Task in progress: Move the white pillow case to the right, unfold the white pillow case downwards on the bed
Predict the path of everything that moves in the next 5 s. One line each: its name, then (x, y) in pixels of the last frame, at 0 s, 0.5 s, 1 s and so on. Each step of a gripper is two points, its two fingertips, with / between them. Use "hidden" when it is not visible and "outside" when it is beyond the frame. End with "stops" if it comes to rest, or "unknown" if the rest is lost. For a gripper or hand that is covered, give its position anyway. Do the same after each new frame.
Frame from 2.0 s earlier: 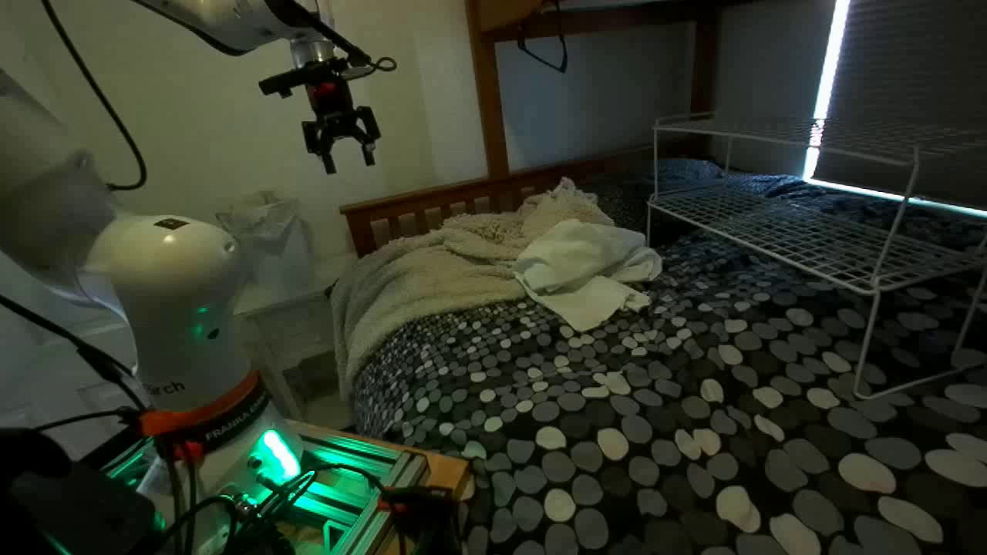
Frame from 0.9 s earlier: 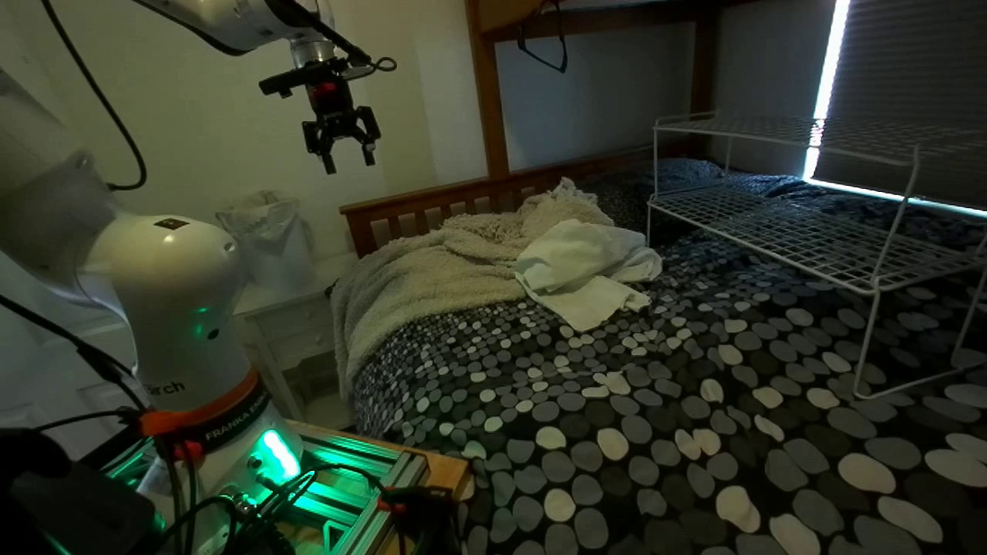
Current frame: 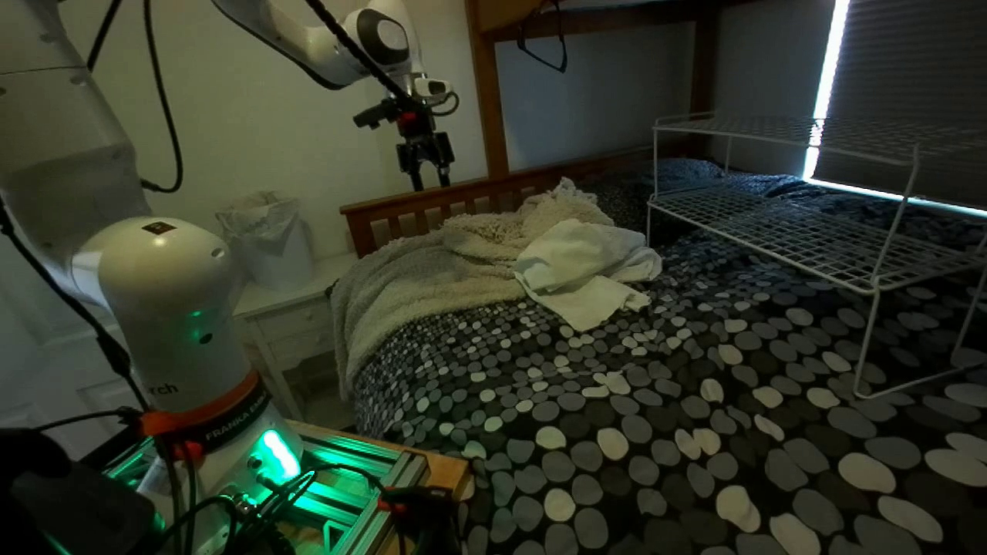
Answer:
white pillow case: (586, 270) (586, 270) (586, 270) (586, 270) (586, 270) (586, 270) (589, 266) (593, 260) (596, 255) (611, 267) (646, 267)
gripper: (448, 186)/(423, 190) (504, 194)/(487, 196) (534, 205)/(525, 209) (538, 204)/(528, 208) (553, 219)/(543, 220) (561, 235)/(555, 233) (564, 236)/(564, 236) (577, 207)/(577, 207) (592, 173)/(592, 174) (607, 143)/(607, 143) (657, 103)/(657, 103)

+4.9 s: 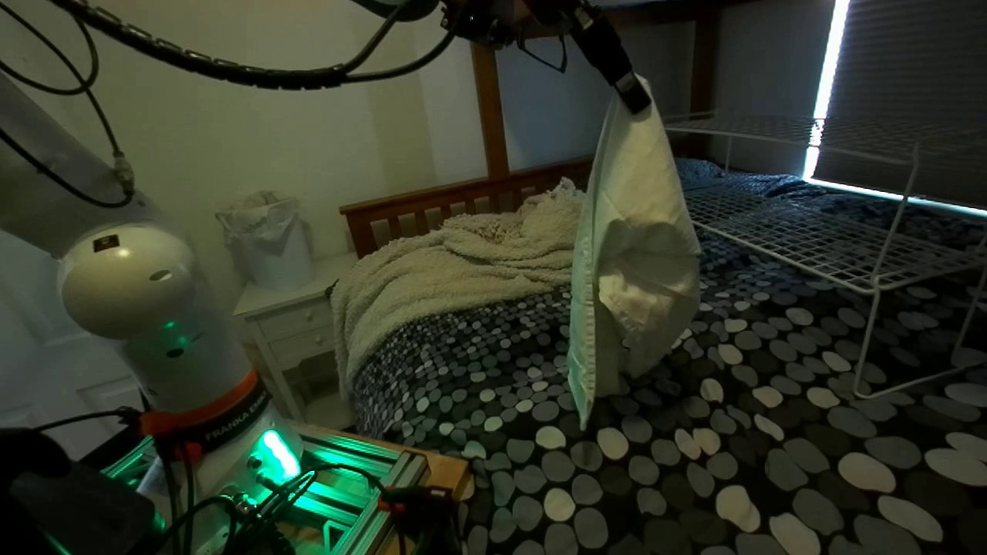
white pillow case: (632, 257) (728, 328) (746, 398) (716, 397) (690, 378) (665, 350) stops
gripper: (646, 107)/(646, 107) (768, 117)/(768, 117) (788, 180)/(789, 179) (674, 230)/(675, 229) (627, 241)/(627, 240) (584, 249)/(585, 248) (565, 247)/(563, 245) (519, 222)/(507, 224) (487, 209)/(464, 221) (510, 194)/(478, 217) (511, 194)/(478, 217)

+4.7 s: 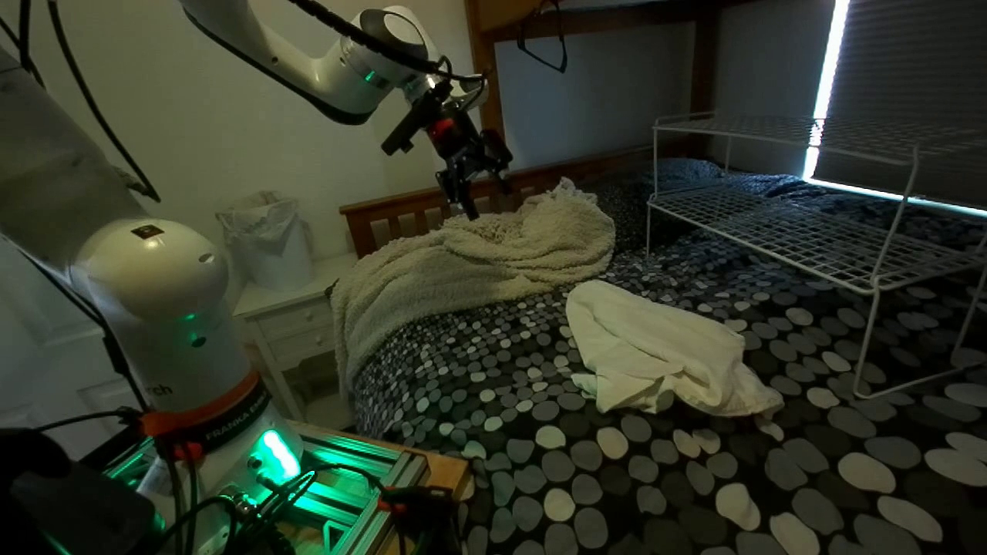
gripper: (511, 194)/(478, 217) (521, 211)/(484, 230) (576, 323)/(529, 318) (598, 348)/(549, 339) (616, 338)/(567, 331) (660, 357)/(610, 347) (670, 368)/(623, 353) (682, 375)/(635, 358) (681, 382)/(635, 364) (668, 373)/(627, 352) (655, 369)/(635, 358)

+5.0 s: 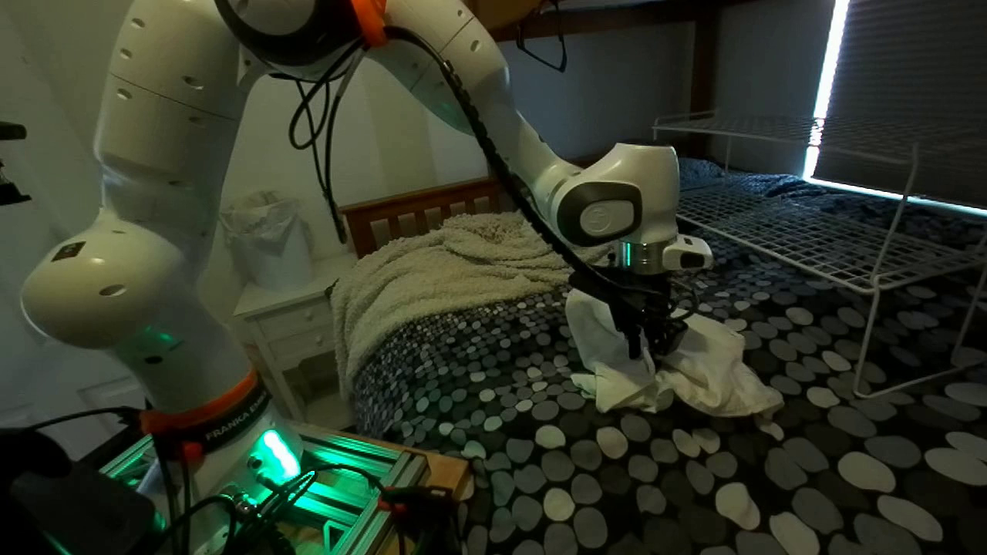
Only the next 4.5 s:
white pillow case: (662, 353) (662, 353) (662, 353) (660, 352) (643, 348) (630, 349) (614, 349) (589, 346) (582, 353) (583, 355)
gripper: (655, 369)/(635, 358) (655, 369)/(648, 366) (646, 354)/(645, 354) (590, 317)/(589, 317) (508, 274)/(508, 274) (452, 259)/(451, 259) (446, 254)/(446, 254) (388, 241)/(388, 241) (381, 239)/(364, 241) (427, 208)/(385, 220)

